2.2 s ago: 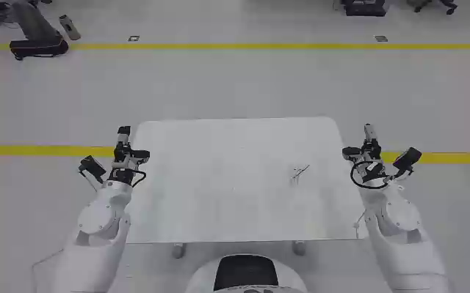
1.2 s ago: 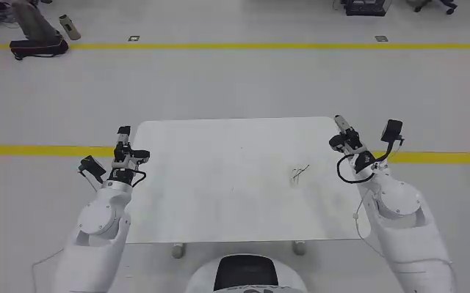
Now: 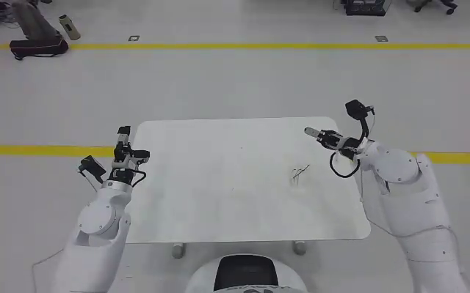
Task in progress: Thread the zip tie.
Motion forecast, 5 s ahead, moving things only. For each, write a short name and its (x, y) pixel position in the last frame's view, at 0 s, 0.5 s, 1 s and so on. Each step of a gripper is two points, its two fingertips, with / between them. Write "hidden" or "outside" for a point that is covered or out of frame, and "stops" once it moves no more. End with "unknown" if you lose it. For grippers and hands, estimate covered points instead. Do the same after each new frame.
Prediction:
robot's right gripper: (304, 129)/(326, 139) (299, 139)/(324, 145) (285, 146)/(321, 142) (283, 154)/(320, 147) (286, 165)/(324, 160) (290, 166)/(328, 162) (286, 162)/(323, 167) (287, 166)/(323, 172) (287, 164)/(322, 172) (295, 168)/(314, 172) (297, 171)/(310, 175)

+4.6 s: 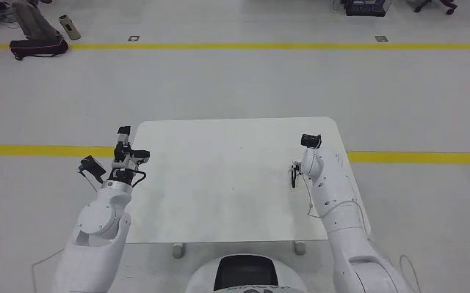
robot's right gripper: (297, 170)/(311, 173) (297, 171)/(309, 174) (293, 170)/(309, 175) (292, 171)/(308, 175) (296, 172)/(302, 174) (300, 173)/(301, 173) (291, 171)/(309, 175) (292, 172)/(306, 175) (298, 174)/(298, 174) (296, 173)/(301, 174) (293, 173)/(305, 176)

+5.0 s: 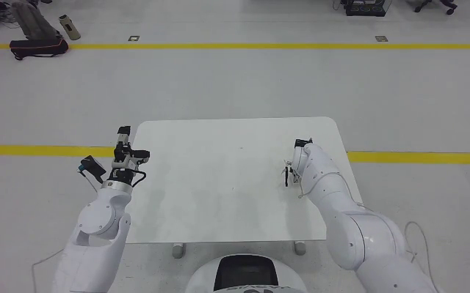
black zip tie: (300, 171) (300, 171) (300, 168) (302, 168) (302, 164) (298, 159) (293, 153) (292, 151) (292, 152) (293, 149) (291, 146)
robot's left gripper: (142, 153)/(125, 127) (142, 153)/(125, 127) (142, 153)/(125, 127) (142, 153)/(125, 127) (142, 153)/(125, 127) (142, 153)/(125, 127) (142, 153)/(125, 127) (142, 153)/(125, 127) (142, 153)/(125, 127) (185, 158)/(175, 134) (195, 162)/(190, 139)
robot's right gripper: (293, 173)/(305, 176) (298, 176)/(300, 176) (299, 172)/(300, 172) (299, 167)/(300, 167) (301, 161)/(301, 161) (299, 160)/(299, 160) (289, 150)/(289, 150) (292, 148)/(292, 148) (291, 151)/(291, 151) (292, 148)/(292, 148) (290, 146)/(290, 146)

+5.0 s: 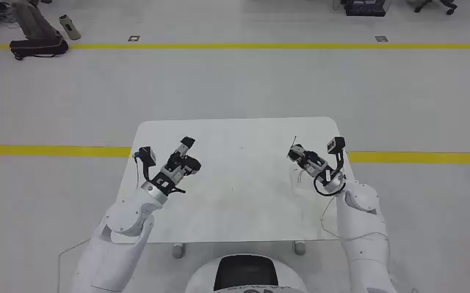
black zip tie: (291, 146) (286, 149) (283, 148) (277, 149) (274, 152) (272, 156) stops
robot's left gripper: (195, 162)/(190, 139) (230, 169)/(232, 147) (234, 171)/(236, 149) (251, 174)/(256, 153) (254, 174)/(258, 153) (262, 173)/(268, 152) (259, 171)/(264, 151) (257, 169)/(263, 150) (257, 167)/(262, 152) (259, 165)/(263, 156) (262, 166)/(264, 159)
robot's right gripper: (290, 146)/(290, 146) (285, 148)/(285, 148) (282, 147)/(281, 147) (274, 148)/(274, 148) (272, 154)/(272, 154) stops

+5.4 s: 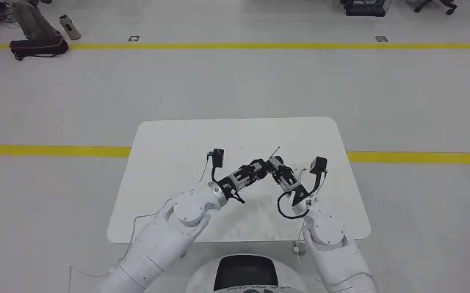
black zip tie: (271, 156) (272, 156) (271, 158) (266, 158) (260, 159) (258, 161) stops
robot's left gripper: (263, 165)/(264, 162) (263, 166)/(264, 163) (263, 165)/(263, 165) (260, 163)/(260, 163) (251, 164)/(251, 164) (246, 167)/(246, 167) stops
robot's right gripper: (269, 157)/(269, 157) (270, 157)/(270, 157) (270, 158)/(270, 158) (276, 154)/(271, 166) (282, 157)/(272, 173) (297, 156)/(280, 176) (294, 153)/(278, 175) (294, 153)/(278, 175) (288, 147)/(272, 170) (273, 142)/(265, 167) (275, 145)/(265, 171)

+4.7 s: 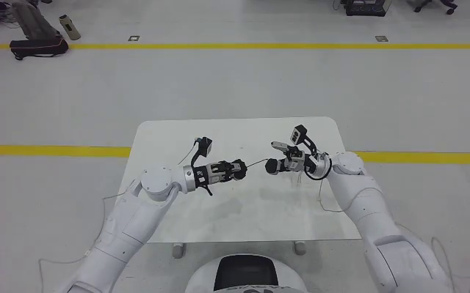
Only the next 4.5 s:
black zip tie: (256, 163) (256, 163) (256, 163) (256, 164) (256, 166) (257, 171) stops
robot's right gripper: (273, 142)/(265, 167) (275, 147)/(264, 173) (273, 150)/(266, 165) (269, 151)/(265, 162) (271, 151)/(267, 162) (268, 157)/(264, 167) (271, 156)/(263, 175) (279, 155)/(265, 180) (280, 161)/(269, 181) (277, 163)/(270, 174)

